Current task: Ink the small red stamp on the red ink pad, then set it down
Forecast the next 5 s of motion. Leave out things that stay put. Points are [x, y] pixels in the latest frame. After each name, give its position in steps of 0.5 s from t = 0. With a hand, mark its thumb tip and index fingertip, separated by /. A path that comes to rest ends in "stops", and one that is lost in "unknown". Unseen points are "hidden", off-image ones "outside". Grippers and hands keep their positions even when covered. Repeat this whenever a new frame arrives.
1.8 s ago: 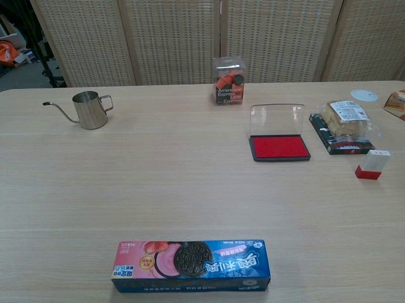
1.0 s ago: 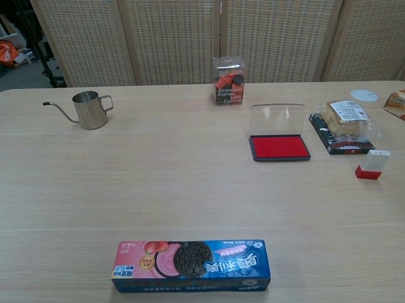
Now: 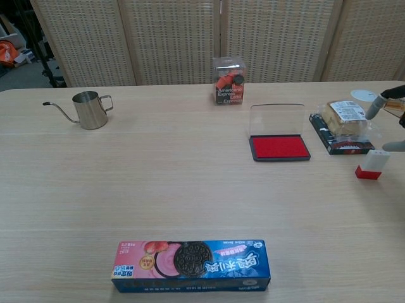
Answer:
small red and white stamp: [372, 165] [372, 165] [372, 165] [372, 165] [372, 165] [372, 164] [369, 164] [361, 157] [336, 138] [297, 122] [269, 122]
right robot hand: [383, 147]/[368, 117] [382, 145]/[372, 128] [386, 152]/[379, 137] [385, 155]/[379, 142] [385, 157]/[382, 147] [386, 159]/[383, 150] [382, 159]/[379, 152] [373, 153]/[372, 146] [348, 132]/[347, 125] [307, 116]/[306, 110] [277, 115]/[276, 110]

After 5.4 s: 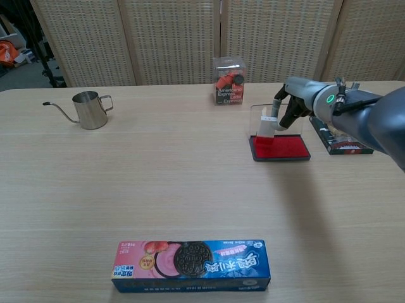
small red and white stamp: [266, 131] [273, 138] [274, 138] [274, 133] [297, 124] [340, 133] [354, 153] [352, 160] [351, 164] stops
right robot hand: [273, 124]/[273, 119] [281, 132]/[282, 126] [282, 134]/[283, 128] [282, 129]/[283, 122] [306, 118]/[306, 111] [352, 128]/[350, 120] [366, 148]/[364, 140] [364, 156]/[361, 147] [363, 160]/[361, 151] [363, 161]/[360, 152] [363, 163]/[357, 148]

